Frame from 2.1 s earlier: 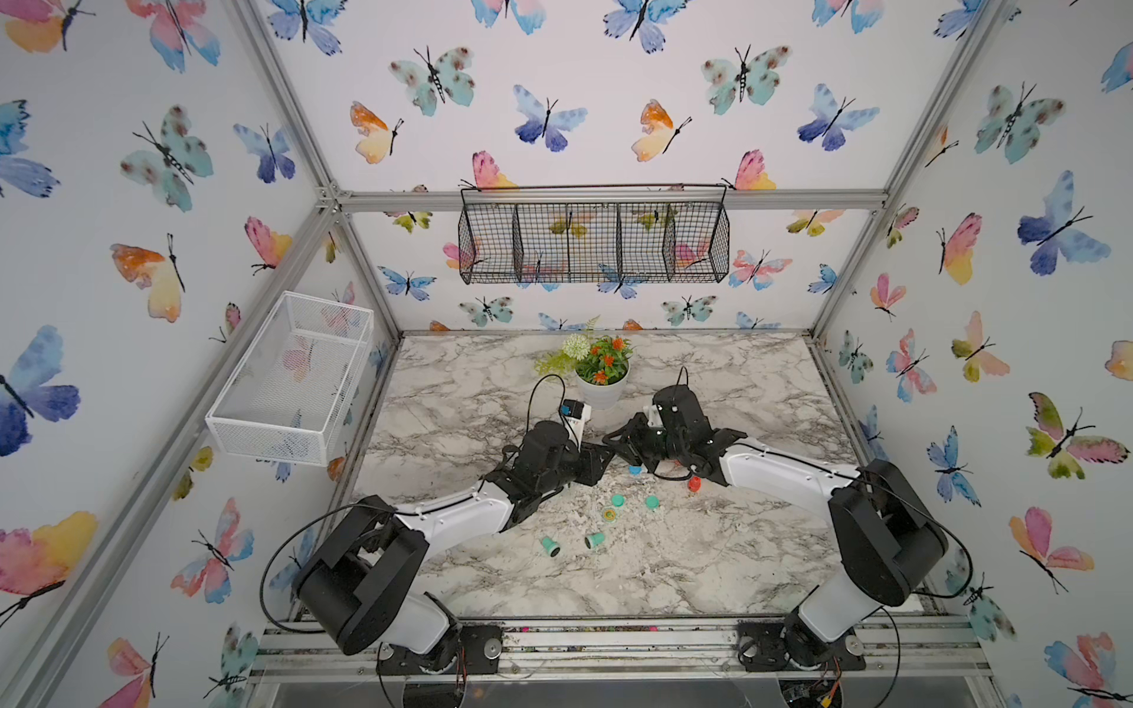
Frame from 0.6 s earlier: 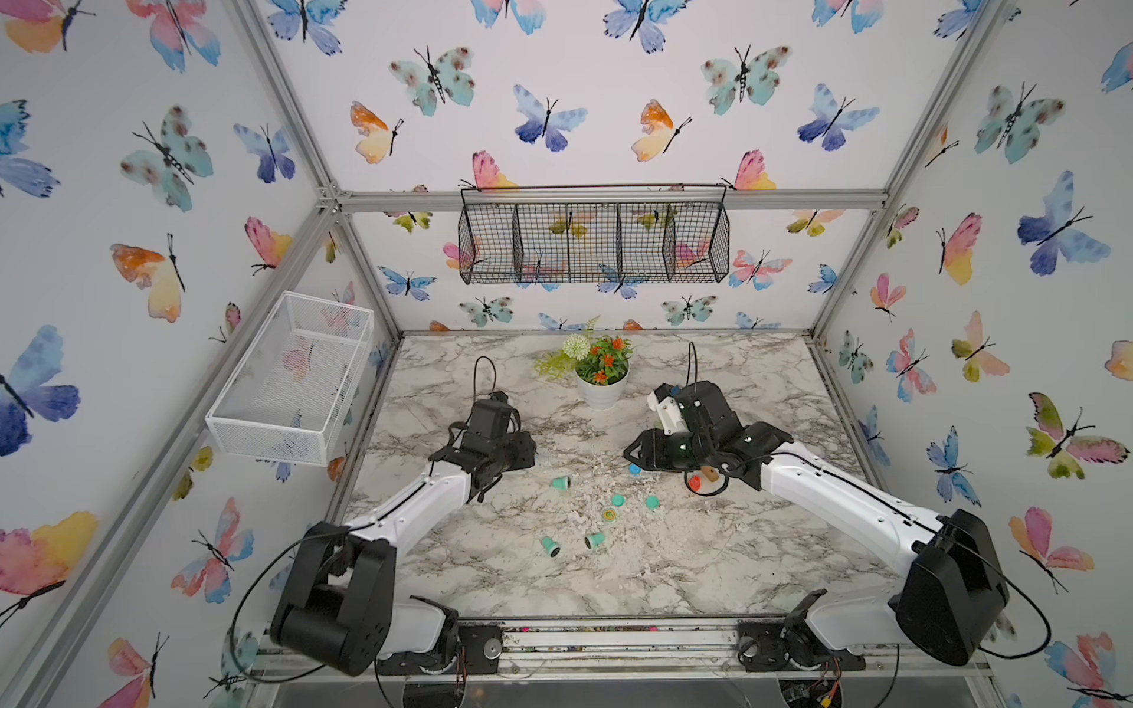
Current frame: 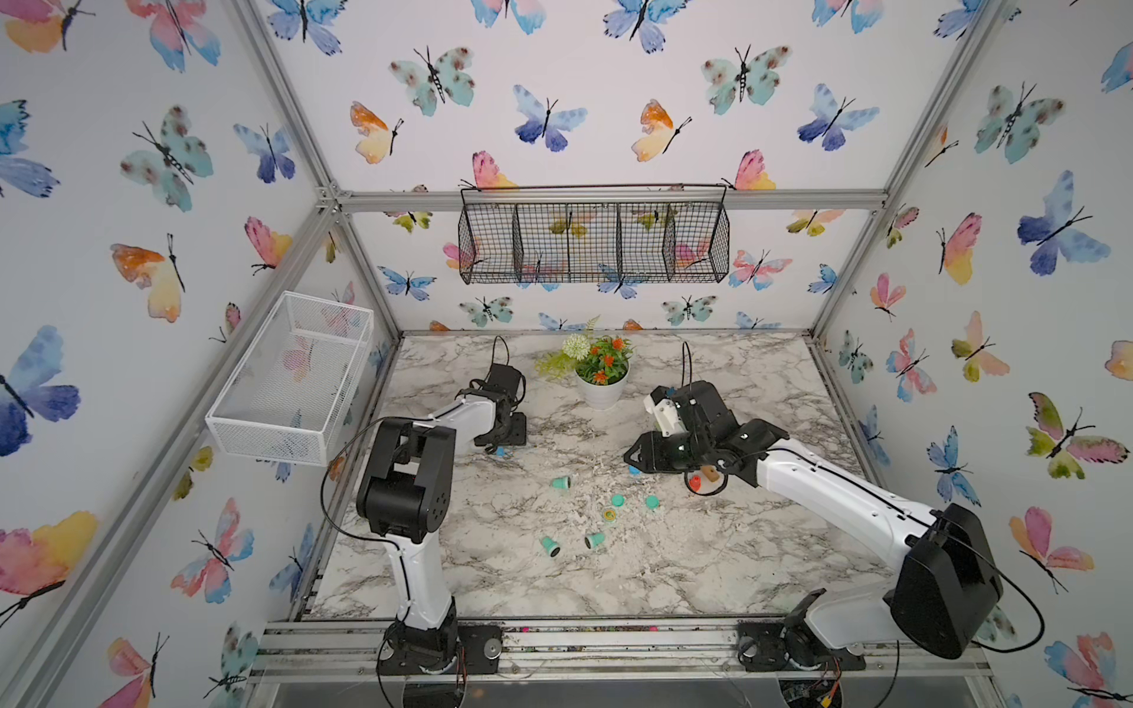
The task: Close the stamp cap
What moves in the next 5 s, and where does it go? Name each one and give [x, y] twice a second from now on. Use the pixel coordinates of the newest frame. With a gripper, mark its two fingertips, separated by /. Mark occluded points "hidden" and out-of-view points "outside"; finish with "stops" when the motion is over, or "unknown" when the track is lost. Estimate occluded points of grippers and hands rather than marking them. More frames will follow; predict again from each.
blue stamp: [503, 451] [487, 459] [482, 465] [487, 467] [493, 469] [509, 460] [528, 449] [547, 437] [550, 437] [552, 437] [571, 433]
robot's left gripper: [491, 437]/[517, 437] [487, 445]/[510, 442] [464, 459]/[489, 452] [474, 469]/[487, 462] [487, 467]/[499, 460] [504, 468]/[513, 462] [541, 440]/[548, 433] [546, 436]/[552, 428] [547, 436]/[553, 428] [548, 434]/[554, 426] [539, 424]/[556, 407]
robot's right gripper: [625, 458]/[638, 459] [625, 460]/[639, 460] [625, 460]/[638, 460] [626, 461]/[639, 461] [627, 463]/[640, 464] [619, 459]/[631, 460] [582, 462]/[590, 460] [554, 438]/[563, 433] [547, 438]/[556, 432] [547, 435]/[551, 432] [557, 437]/[562, 434]

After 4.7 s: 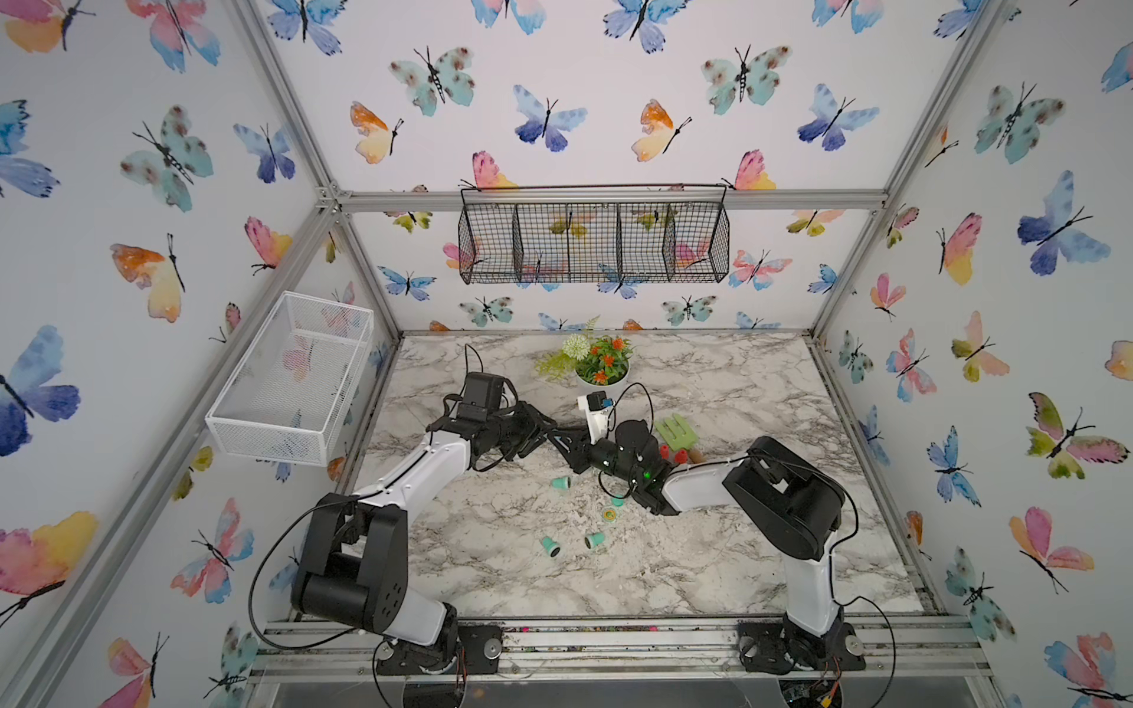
blue stamp: [554, 437] [586, 430] hidden hidden hidden hidden hidden hidden hidden [639, 464] [639, 464]
robot's left gripper: [546, 437]/[557, 423] [525, 407]/[543, 394] [489, 428]/[510, 421] stops
robot's right gripper: [547, 435]/[552, 433] [579, 427]/[584, 425] [628, 456]/[635, 454] [634, 465]/[640, 463] [634, 468]/[640, 467] [629, 460]/[635, 458] [629, 463]/[635, 461] [630, 465]/[636, 462] [631, 469]/[637, 466] [628, 458]/[640, 453] [623, 448]/[639, 442]

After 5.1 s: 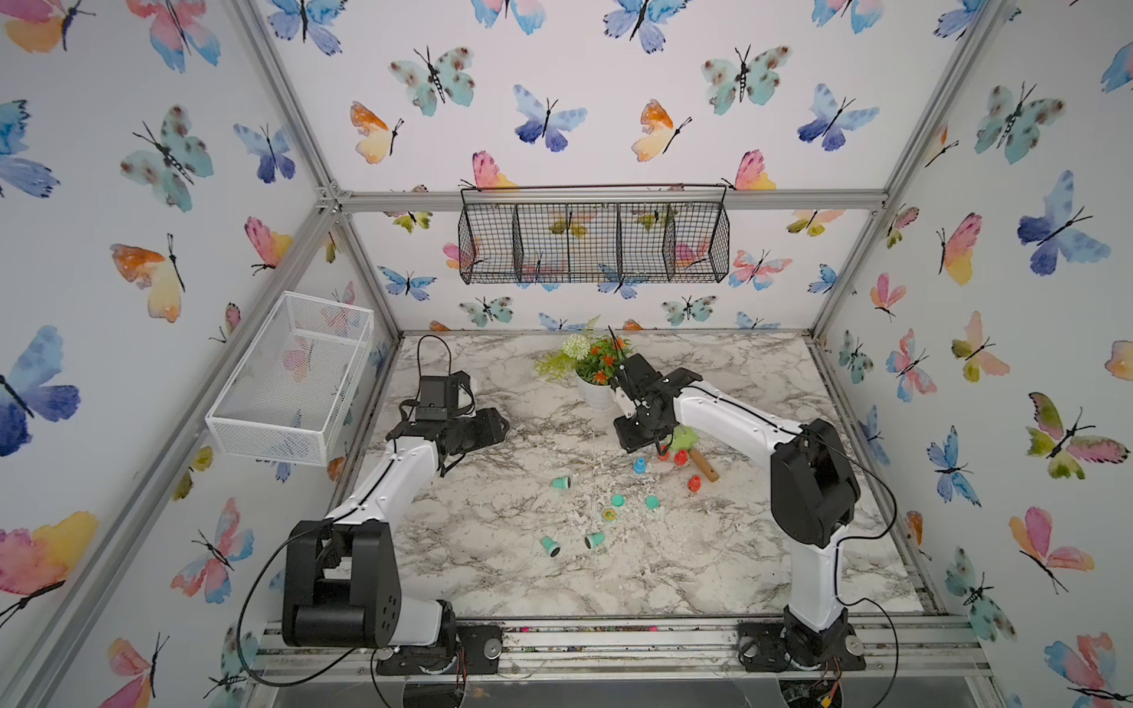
teal stamp: [595, 540] [595, 540] [595, 540] [593, 538] [588, 516] [594, 473] [597, 458] [597, 454] [611, 446] [625, 416] [625, 418]
robot's left gripper: [486, 431]/[507, 425] [484, 432]/[505, 425] [484, 432]/[505, 425] [485, 433]/[505, 426] [517, 443]/[536, 435] [587, 457]/[608, 453] [597, 455]/[609, 453] [599, 458]/[607, 456] [606, 444]/[612, 443] [616, 417]/[618, 418] [617, 420]/[618, 421]
robot's right gripper: [620, 446]/[636, 439] [611, 526]/[616, 508] [600, 543]/[596, 524] [597, 544]/[593, 533] [595, 530]/[595, 521] [598, 477]/[602, 468] [601, 464]/[605, 455] [601, 462]/[605, 453] [605, 456]/[613, 438] [623, 436]/[635, 412] [617, 429]/[625, 409]

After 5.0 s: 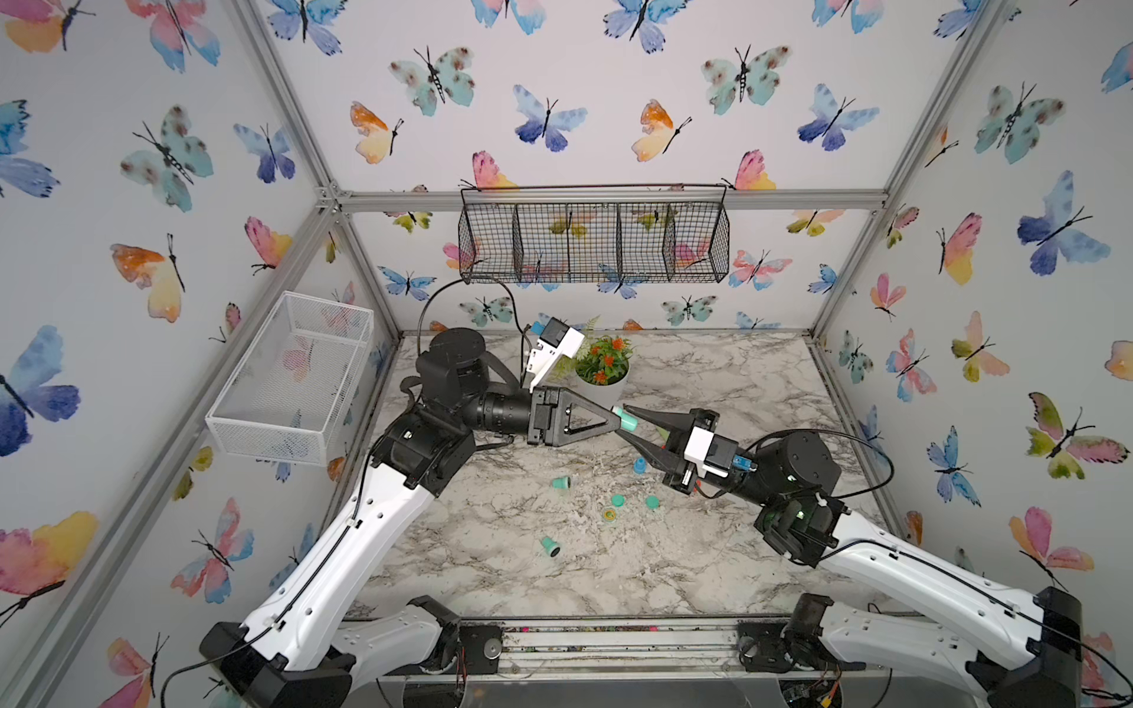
robot's left gripper: [617, 420]/[618, 421] [616, 416]/[619, 420] [563, 388]/[585, 390] [481, 426]/[507, 419] [480, 441]/[505, 434] stops
robot's right gripper: [617, 429]/[625, 409] [616, 422]/[621, 410] [604, 432]/[609, 424] [635, 479]/[641, 475] [648, 495]/[655, 491] [651, 498]/[658, 494] [653, 502]/[660, 499] [655, 507]/[662, 504] [656, 508]/[662, 504] [655, 508]/[661, 505] [647, 506]/[662, 498]

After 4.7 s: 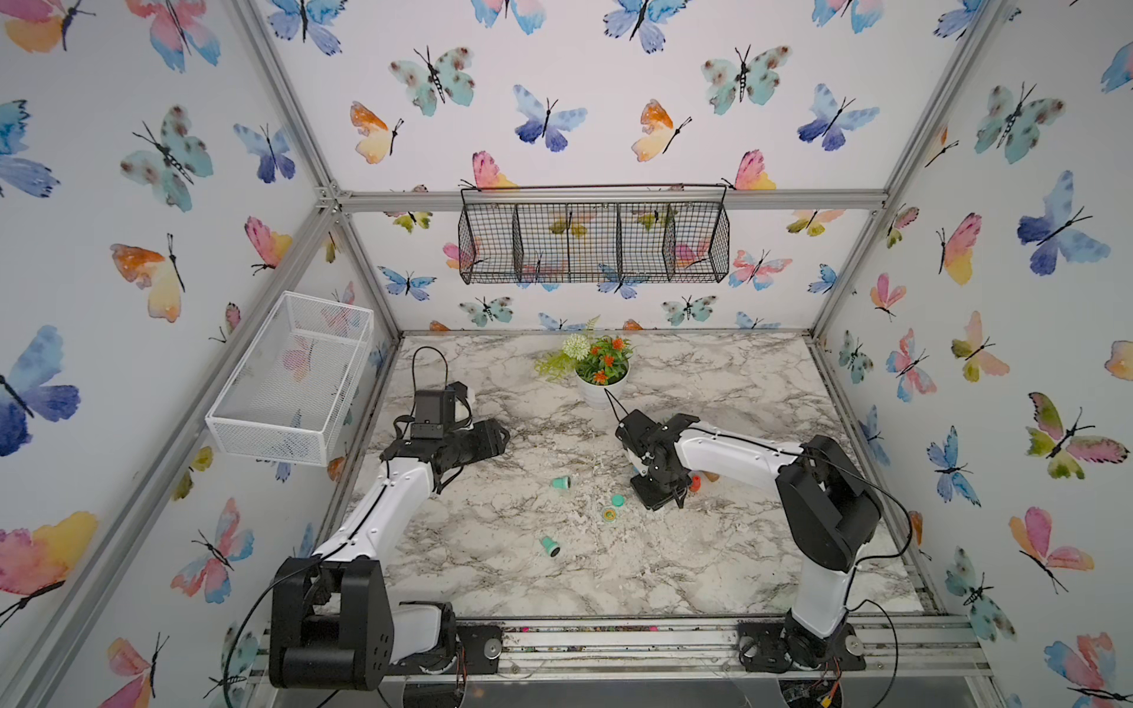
teal stamp: [559, 483] [559, 483] [559, 483] [559, 483] [559, 483] hidden hidden hidden hidden [595, 419] [591, 407]
robot's left gripper: [484, 442]/[508, 435] [485, 442]/[509, 435] [485, 442]/[509, 435] [485, 445]/[509, 438] [459, 450]/[481, 438] [460, 448]/[482, 435] [460, 448]/[482, 435] [461, 447]/[483, 435] [477, 437]/[498, 428] [539, 416]/[560, 421] [565, 404]/[586, 412]
robot's right gripper: [653, 508]/[664, 502] [646, 506]/[662, 497] [641, 496]/[659, 487] [611, 461]/[625, 450] [555, 464]/[562, 451] [553, 487]/[559, 474] [563, 487]/[569, 476] [572, 487]/[576, 481] [567, 460]/[573, 455] [592, 407]/[596, 410] [588, 397]/[589, 403]

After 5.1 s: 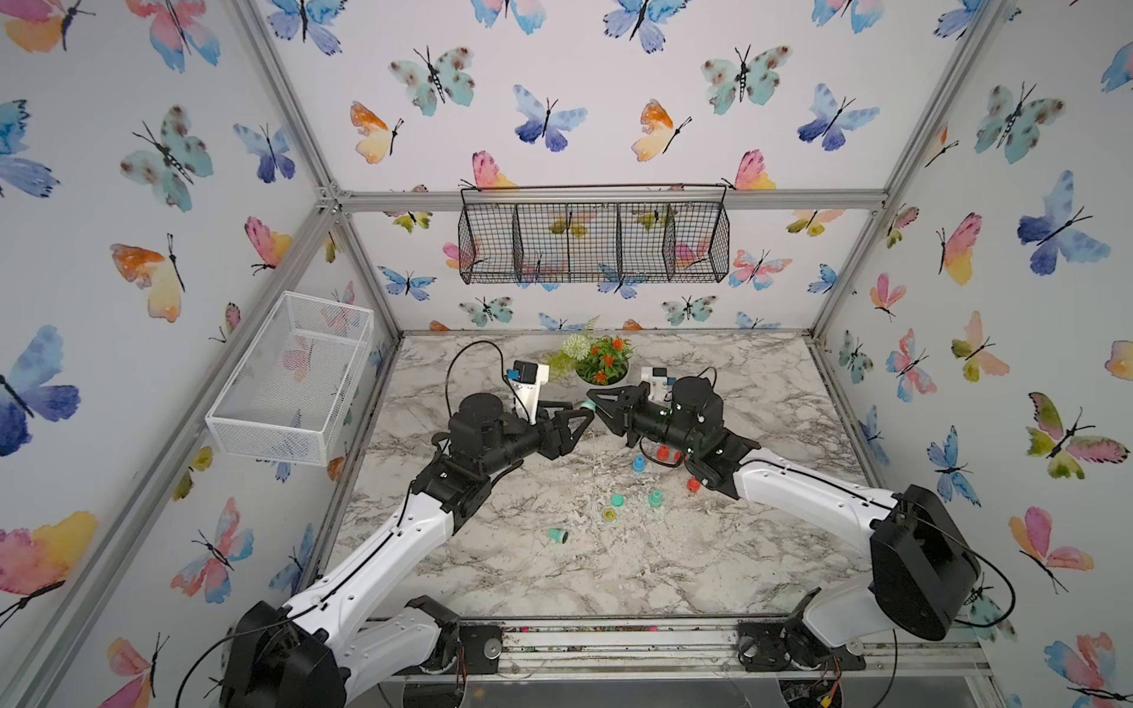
teal stamp: [589, 404] [589, 404] [588, 404] [588, 404] [588, 408] [586, 423] [587, 441] stops
robot's left gripper: [572, 406]/[592, 414] [582, 397]/[597, 402] [581, 399]/[598, 405] [585, 405]/[598, 409] [587, 407]/[596, 412] [586, 428]/[592, 443] [589, 435]/[594, 451] [593, 439]/[597, 455] stops
robot's right gripper: [588, 394]/[588, 401] [588, 392]/[588, 399] [588, 393]/[589, 399] [587, 394]/[588, 401] [592, 389]/[594, 400] [594, 389]/[598, 390] [596, 428]/[598, 425] [596, 438]/[598, 436] stops

